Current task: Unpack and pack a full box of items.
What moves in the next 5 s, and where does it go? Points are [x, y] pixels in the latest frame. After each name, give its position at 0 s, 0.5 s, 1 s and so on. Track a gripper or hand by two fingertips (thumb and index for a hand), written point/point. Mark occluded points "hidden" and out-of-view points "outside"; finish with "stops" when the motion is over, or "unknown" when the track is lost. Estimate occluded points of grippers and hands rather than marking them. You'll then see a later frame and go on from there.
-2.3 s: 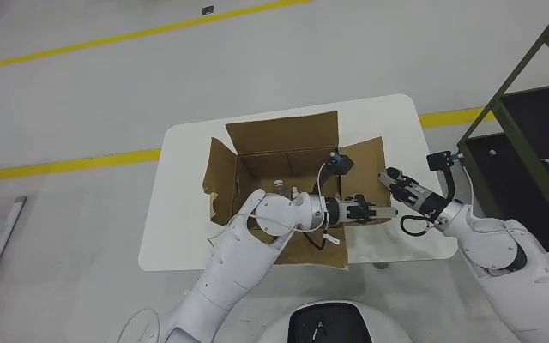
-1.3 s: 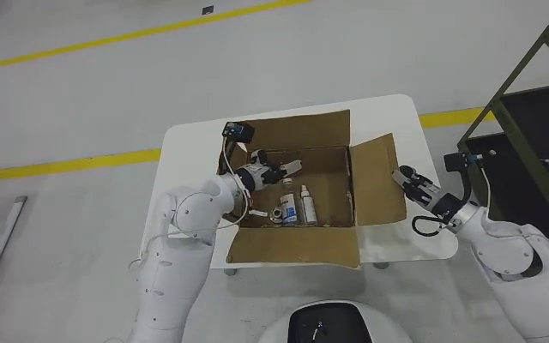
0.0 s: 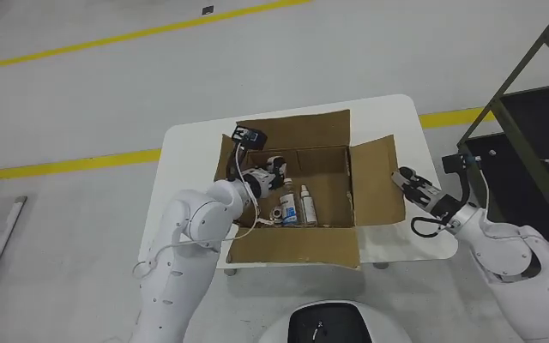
clear plastic bottle: [289, 204] [289, 204] [289, 204] [289, 204] [289, 204] [289, 204] [289, 204] [289, 204] hidden hidden [276, 171]
robot's left gripper: [286, 166]/[286, 166] [314, 178]/[331, 186] [297, 173]/[343, 195] [292, 173]/[337, 191] [270, 186]/[314, 197] [272, 187]/[317, 198] [268, 195]/[306, 201] [266, 198]/[301, 202] [267, 200]/[297, 204] [276, 188]/[297, 190] [273, 175]/[297, 177]
robot's right gripper: [391, 173]/[392, 173] [407, 170]/[430, 159] [390, 157]/[394, 153] [379, 170]/[379, 170] [378, 171]/[378, 171] [372, 174]/[373, 173] [373, 176]/[373, 176] [372, 177]/[372, 177] [372, 177]/[372, 176] [397, 167]/[408, 161] [387, 184]/[394, 181]

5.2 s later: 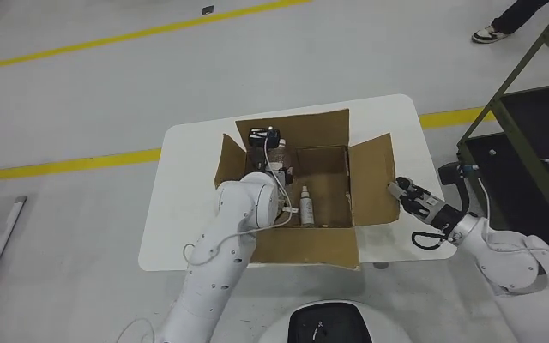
cardboard box: [303, 186] [311, 185] [316, 184] stops
clear plastic bottle: [276, 171] [247, 153] [214, 142] [199, 143] [187, 159] [197, 199] [203, 219] [205, 224] stops
white spray bottle: [306, 208] [312, 206] [319, 205] stops
human hand on the left: outside outside outside outside [126, 20]/[136, 23] [73, 11]/[80, 15] outside outside outside outside outside
robot's left gripper: [267, 168]/[291, 171] [237, 146]/[263, 147] [198, 138]/[226, 135] [198, 138]/[226, 135] [144, 147]/[173, 147] [181, 195]/[203, 201] [190, 208]/[211, 212] [197, 212]/[217, 215] [187, 208]/[229, 214] [177, 193]/[224, 197] [177, 193]/[224, 197]
robot's right gripper: [388, 185]/[388, 184] [402, 178]/[402, 177] [404, 177]/[420, 171] [395, 184]/[440, 152] [388, 175]/[396, 170] [386, 174]/[386, 174] [389, 174]/[389, 174] [383, 175]/[388, 171] [378, 178]/[388, 170] [347, 176]/[347, 176] [339, 175]/[340, 175]

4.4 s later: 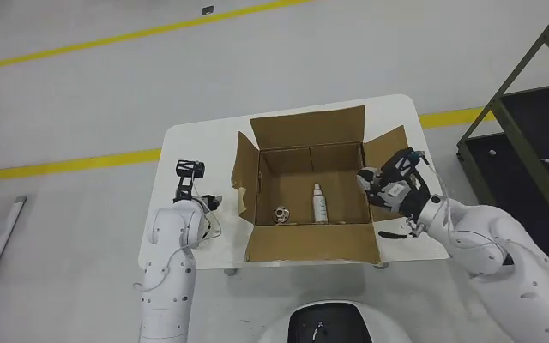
white spray bottle: [320, 205] [320, 205] [320, 205] [320, 205] [320, 205] [320, 205] hidden hidden hidden hidden [311, 186]
robot's right gripper: [355, 176]/[356, 176] [339, 175]/[340, 175] [327, 166]/[327, 166] [320, 167]/[320, 167] [322, 180]/[322, 180] [317, 187]/[317, 187] [312, 195]/[320, 192] [309, 196]/[333, 189] [310, 203]/[333, 196] [311, 206]/[329, 200] [307, 195]/[320, 192]

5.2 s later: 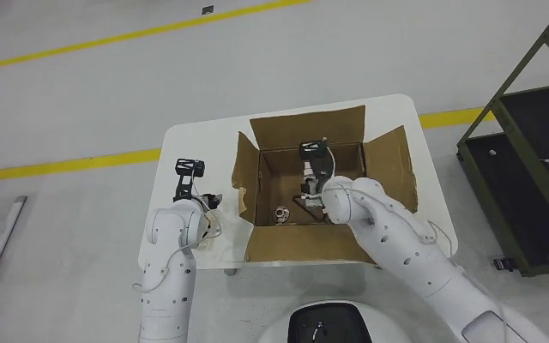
white spray bottle: [311, 186] [335, 178] [373, 192] [411, 206] [422, 219] [415, 223] [411, 226] [403, 226] [397, 228] [396, 228] hidden
robot's right gripper: [303, 183]/[316, 181] [328, 173]/[338, 173] [346, 153]/[355, 154] [462, 171]/[480, 170] [413, 214]/[429, 210] [402, 218]/[417, 215] [396, 219]/[424, 213] [459, 162]/[471, 163] [357, 162]/[358, 162] [301, 185]/[302, 185] [298, 192]/[298, 192]

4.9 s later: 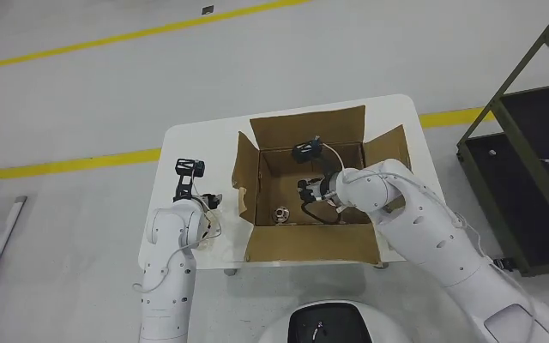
robot's right gripper: [298, 192]/[298, 192] [292, 190]/[293, 190] [288, 193]/[288, 193] [286, 202]/[287, 202] [279, 205]/[295, 202] [275, 208]/[294, 203] [275, 210]/[294, 204] [272, 211]/[293, 204] [274, 214]/[294, 207] [271, 214]/[291, 208] [278, 215]/[292, 211]

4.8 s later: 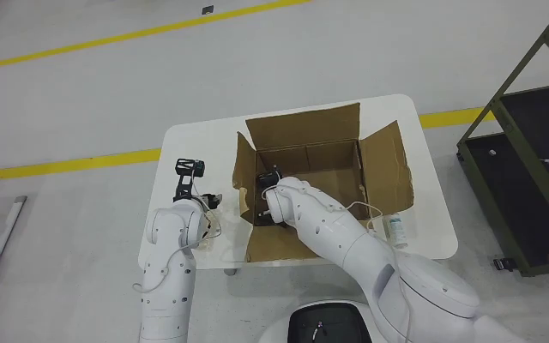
robot's right gripper: [274, 216]/[294, 210] [286, 208]/[288, 208] [297, 203]/[304, 202] [291, 196]/[311, 192] [295, 202]/[315, 198] [289, 198]/[309, 193] [278, 201]/[320, 191] [277, 197]/[320, 185] [291, 197]/[315, 191] [293, 200]/[314, 194] [295, 201]/[312, 196]

